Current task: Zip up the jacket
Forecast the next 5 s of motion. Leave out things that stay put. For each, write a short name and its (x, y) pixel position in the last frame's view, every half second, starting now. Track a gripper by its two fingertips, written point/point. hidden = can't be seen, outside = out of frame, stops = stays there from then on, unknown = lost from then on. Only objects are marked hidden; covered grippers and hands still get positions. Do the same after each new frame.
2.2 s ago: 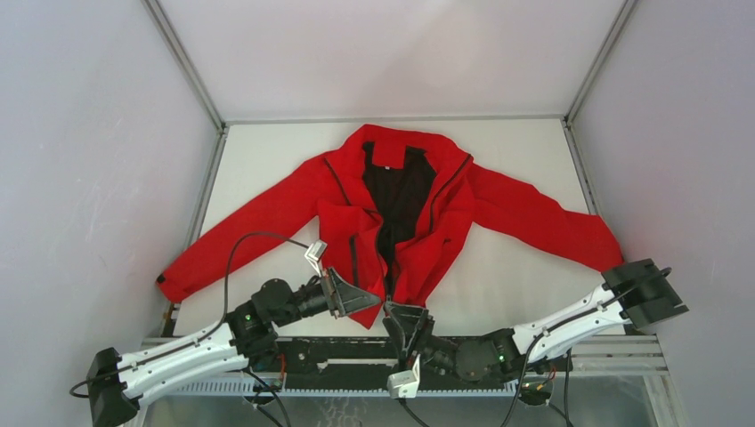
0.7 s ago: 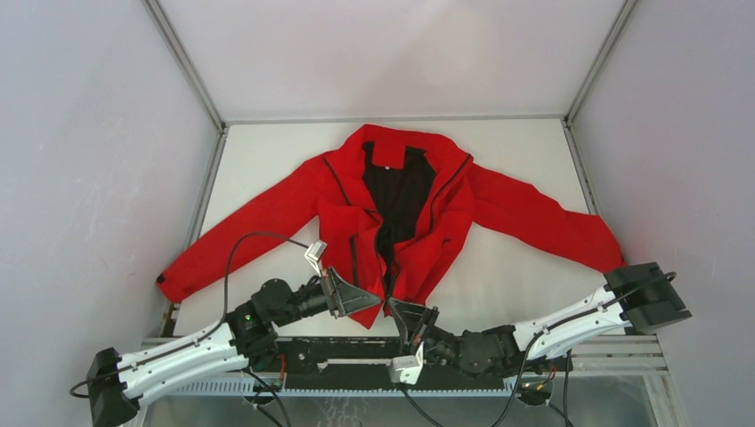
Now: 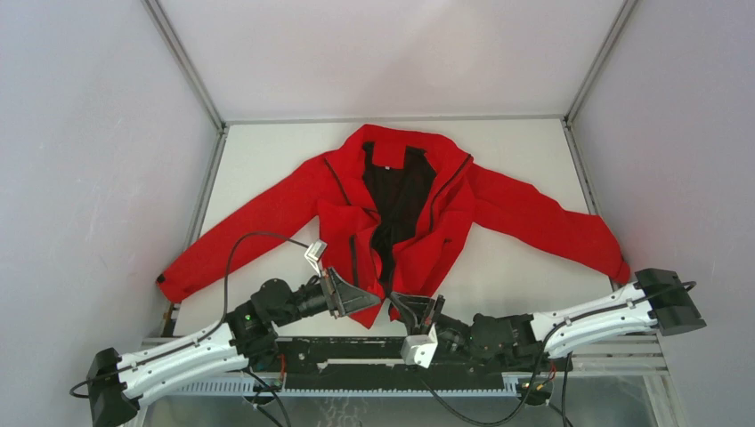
robot's left gripper: (380, 299)/(380, 299) (379, 301)/(379, 301) (378, 303)/(378, 303) (379, 307)/(379, 307) (380, 314)/(380, 314) (377, 311)/(377, 311) (373, 309)/(373, 310) (357, 304)/(364, 310) (354, 289)/(374, 297) (352, 277)/(380, 288) (346, 266)/(378, 273)
robot's right gripper: (391, 293)/(391, 293) (391, 292)/(391, 292) (387, 284)/(387, 284) (380, 283)/(380, 283) (373, 286)/(373, 286) (368, 275)/(368, 275) (384, 270)/(384, 270) (388, 265)/(388, 265) (377, 259)/(377, 259) (368, 255)/(368, 255) (372, 252)/(372, 252)

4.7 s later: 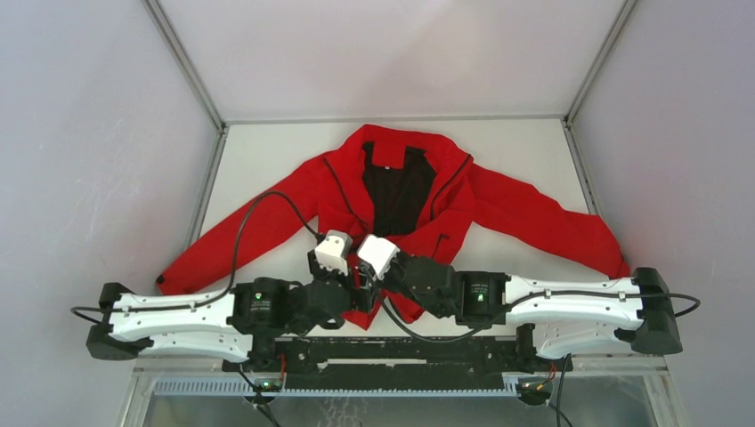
robot's left gripper: (348, 273)/(379, 282) (352, 268)/(384, 275) (360, 279)/(388, 287) (364, 276)/(393, 282) (369, 273)/(380, 274) (370, 273)/(370, 273) (363, 285)/(363, 285) (355, 290)/(355, 290) stops
robot's right gripper: (369, 254)/(369, 254) (372, 251)/(372, 251) (370, 252)/(370, 252) (370, 252)/(370, 252) (368, 258)/(368, 258) (366, 257)/(366, 257) (361, 264)/(361, 264) (357, 268)/(357, 268) (369, 266)/(369, 266) (374, 273)/(374, 273) (367, 272)/(367, 272)

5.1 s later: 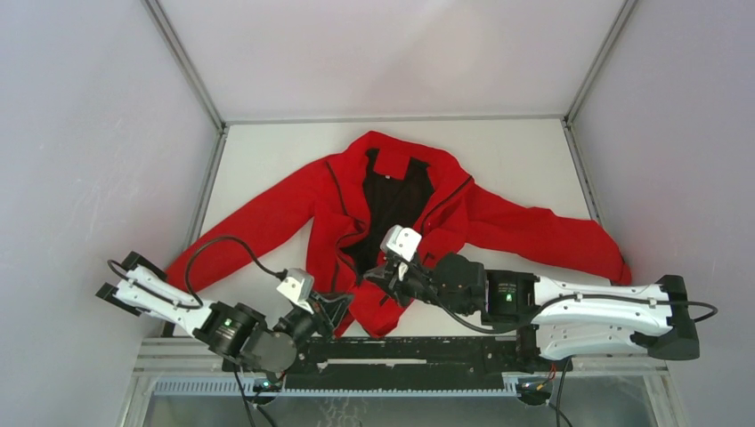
robot's left gripper: (352, 293)/(353, 293) (345, 289)/(364, 301) (333, 268)/(358, 279) (351, 272)/(375, 284) (362, 275)/(364, 275) (357, 281)/(357, 281) (346, 285)/(346, 285) (354, 292)/(354, 292) (356, 293)/(356, 293) (370, 303)/(370, 303) (377, 304)/(377, 304)
robot's right gripper: (367, 271)/(367, 271) (360, 259)/(360, 259) (359, 261)/(359, 261) (358, 262)/(358, 262) (358, 262)/(358, 262) (355, 262)/(355, 262) (343, 265)/(343, 265) (395, 244)/(395, 244) (412, 236)/(412, 236) (406, 265)/(412, 253) (398, 305)/(398, 289)

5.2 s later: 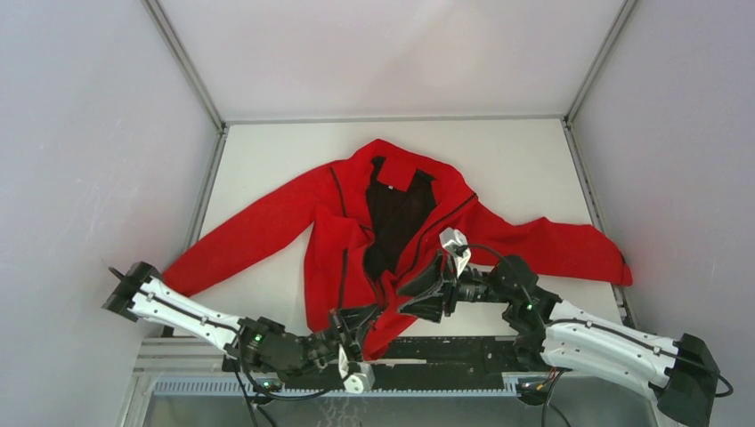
robot's right gripper: (397, 308)/(396, 293) (394, 314)/(393, 298) (388, 318)/(386, 306) (387, 324)/(385, 318) (386, 320)/(386, 312) (390, 327)/(389, 319) (388, 327)/(387, 319) (385, 327)/(384, 321) (386, 325)/(386, 325) (391, 319)/(391, 319) (386, 314)/(386, 314)

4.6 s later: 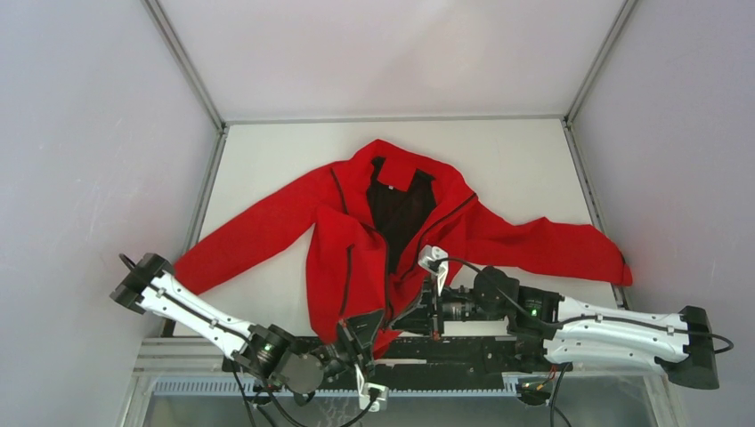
red jacket: (394, 238) (395, 239) (397, 246) (405, 255) (419, 252) (429, 250) (429, 246) (431, 243) (425, 228) (409, 200) (394, 172)
robot's left gripper: (385, 314)/(385, 314) (380, 311)/(380, 311) (387, 331)/(387, 331) (395, 346)/(395, 346) (372, 327)/(372, 327) (333, 268)/(333, 268) (279, 235)/(279, 235) (283, 218)/(283, 218) (247, 194)/(247, 194) (249, 191)/(249, 191) (221, 123)/(221, 123)
robot's right gripper: (390, 319)/(390, 319) (386, 312)/(386, 312) (402, 271)/(402, 271) (438, 246)/(438, 246) (472, 217)/(472, 217) (494, 199)/(494, 199) (522, 182)/(522, 182) (536, 183)/(536, 183) (535, 183)/(535, 183) (530, 184)/(530, 184) (525, 72)/(525, 72)

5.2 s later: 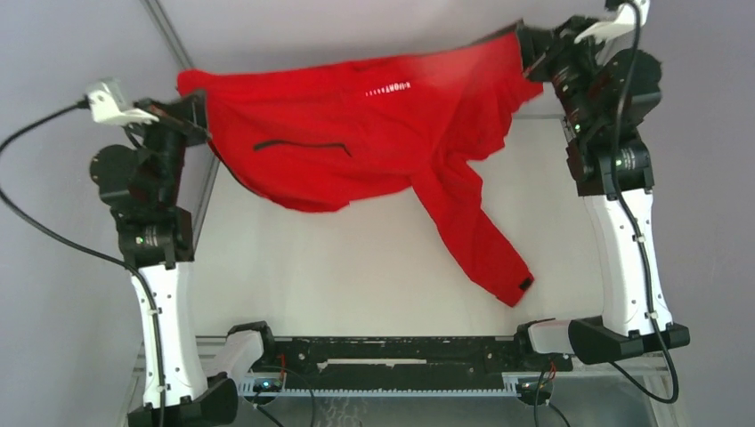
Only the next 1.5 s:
red jacket: (373, 144) (377, 128) (398, 233) (399, 236)
robot's left gripper: (201, 89)/(201, 89) (190, 38)/(190, 38) (237, 158)/(261, 143) (229, 162)/(257, 149)
robot's right gripper: (526, 27)/(526, 27) outside (499, 130)/(517, 137) (466, 148)/(497, 151)

